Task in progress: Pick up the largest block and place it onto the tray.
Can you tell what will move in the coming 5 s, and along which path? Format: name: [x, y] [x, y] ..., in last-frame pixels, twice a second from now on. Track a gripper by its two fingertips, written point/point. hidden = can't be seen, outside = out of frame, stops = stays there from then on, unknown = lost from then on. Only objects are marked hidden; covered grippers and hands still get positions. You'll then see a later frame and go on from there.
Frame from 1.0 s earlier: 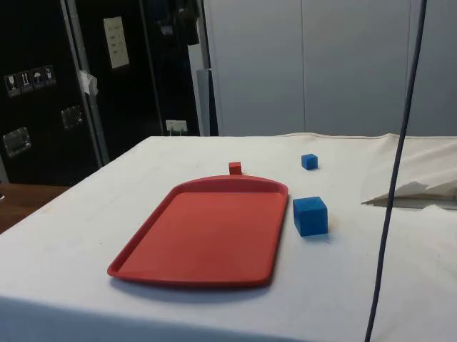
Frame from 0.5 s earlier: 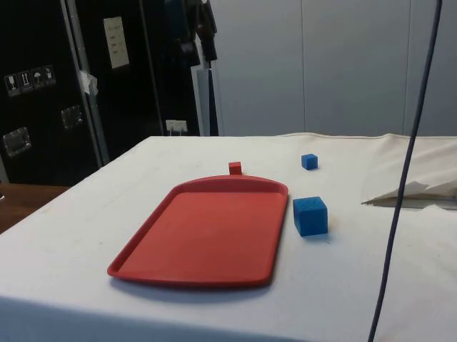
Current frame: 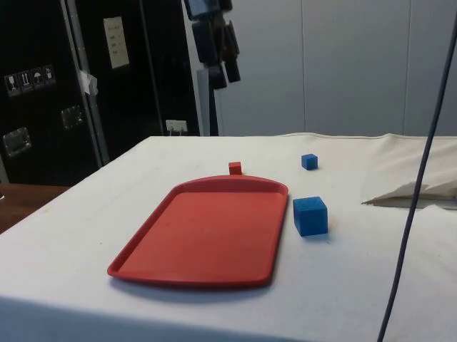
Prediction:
large blue block: [311, 216] [311, 216] [311, 216] [311, 216] [311, 216] [311, 216] [311, 216] [311, 216] [310, 214] [302, 205] [283, 192]
robot gripper: [220, 88]/[234, 81] [232, 113]/[244, 104] [256, 137]/[266, 125] [280, 161]/[286, 146] [291, 181]/[295, 163] [299, 197]/[301, 177] [308, 213]/[307, 191] [312, 222]/[310, 201] [313, 221]/[311, 204] [306, 212]/[305, 195] [285, 198]/[286, 182]

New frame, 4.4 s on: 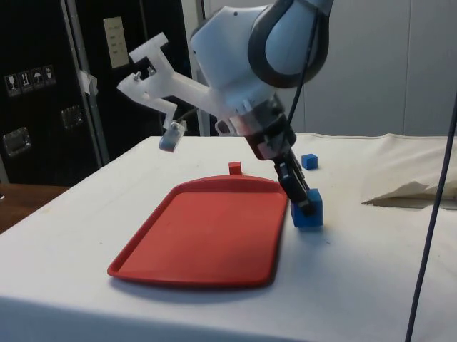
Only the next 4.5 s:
large blue block: [306, 208] [287, 194] [268, 181] [247, 171] [228, 184] [217, 197] [216, 202] [215, 205] [214, 208] [214, 210]
robot gripper: [310, 214]/[308, 198] [289, 201]/[290, 185] [269, 187]/[271, 172] [248, 177]/[252, 162] [228, 191]/[233, 175] [215, 204]/[221, 187] [215, 210]/[220, 192] [209, 202]/[216, 182] [202, 194]/[212, 172] [197, 187]/[209, 164]

